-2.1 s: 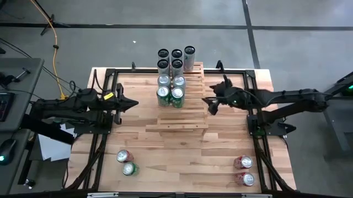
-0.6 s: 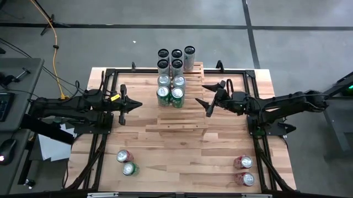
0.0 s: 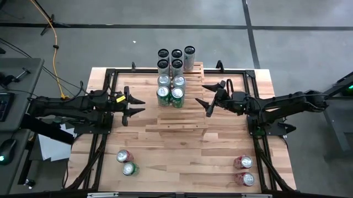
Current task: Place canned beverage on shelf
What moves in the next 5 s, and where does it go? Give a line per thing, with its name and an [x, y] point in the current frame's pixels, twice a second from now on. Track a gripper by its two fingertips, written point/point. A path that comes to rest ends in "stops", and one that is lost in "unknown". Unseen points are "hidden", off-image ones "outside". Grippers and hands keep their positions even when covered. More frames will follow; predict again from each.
red soda can: [125, 156] [125, 156] [125, 156] [125, 156] [125, 156] [125, 156] [125, 156] [125, 156] [125, 156] [125, 156] [128, 148]
robot's left gripper: [145, 103]/[145, 109] [143, 103]/[142, 116] [136, 131]/[134, 143] [124, 150]/[121, 164] [123, 148]/[120, 162] [121, 144]/[116, 158] [123, 146]/[118, 159] [124, 148]/[118, 161] [126, 148]/[121, 161] [129, 148]/[123, 161] [126, 139]/[122, 151]

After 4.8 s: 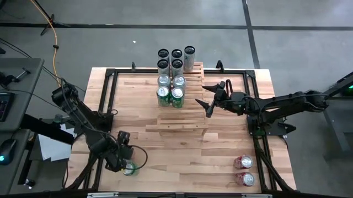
red soda can: [125, 155] [132, 139] [155, 119] [161, 112] [162, 111] [163, 111] stops
robot's left gripper: [128, 146]/[124, 157] [129, 130]/[127, 143] [151, 107]/[153, 120] [157, 102]/[159, 114] [159, 99]/[161, 113] [161, 99]/[164, 113] [162, 99]/[164, 113] [163, 97]/[165, 113] [164, 96]/[165, 113] [158, 90]/[160, 108] [146, 94]/[149, 111]

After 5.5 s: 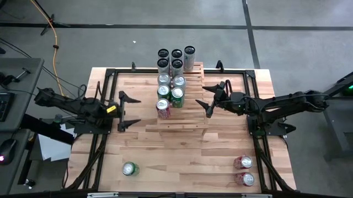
robot's right gripper: [196, 99]/[202, 88] [196, 99]/[202, 87] [194, 99]/[200, 89] [214, 129]/[224, 121] [232, 151]/[245, 146] [240, 161]/[254, 158] [241, 162]/[255, 159] [239, 161]/[253, 158] [241, 157]/[256, 153] [240, 160]/[253, 156] [239, 163]/[252, 159]

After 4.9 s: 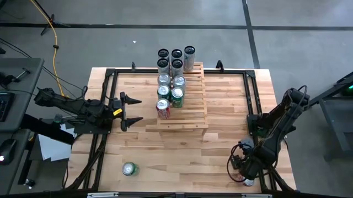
red soda can: [243, 162] [241, 162] [237, 163] [219, 155] [192, 139] [184, 119] [184, 113] [186, 114] [190, 115] [192, 116] hidden
robot's right gripper: [239, 163]/[252, 159] [238, 164]/[251, 160] [240, 166]/[251, 161] [223, 165]/[232, 158] [197, 144]/[203, 134] [189, 125]/[196, 114] [186, 115]/[193, 105] [185, 116]/[193, 105] [183, 115]/[190, 104] [180, 111]/[186, 99] [184, 114]/[189, 100]

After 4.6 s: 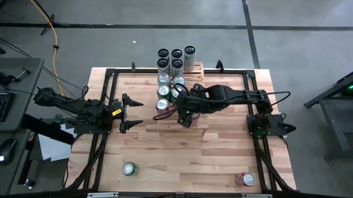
red soda can: [192, 116] hidden [192, 116] [192, 116] [192, 116] [191, 115] [188, 115] [184, 114] [180, 113] [178, 112] [178, 110]
robot's right gripper: [180, 112]/[186, 99] [186, 113]/[191, 99] [198, 110]/[205, 96] [207, 112]/[214, 100] [214, 121]/[220, 112] [202, 124]/[203, 123] [197, 119]/[197, 119] [191, 118]/[191, 118] [186, 118]/[186, 118] [181, 122]/[181, 122] [179, 119]/[179, 119]

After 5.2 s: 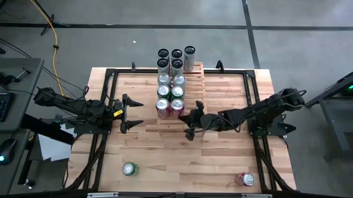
robot's right gripper: [179, 117]/[179, 117] [179, 126]/[179, 126] [201, 117]/[201, 117] [208, 109]/[208, 109] [200, 111]/[201, 109] [213, 138]/[220, 130] [240, 174]/[252, 170] [240, 180]/[251, 175] [239, 181]/[250, 175] [236, 182]/[245, 175] [246, 180]/[261, 172]

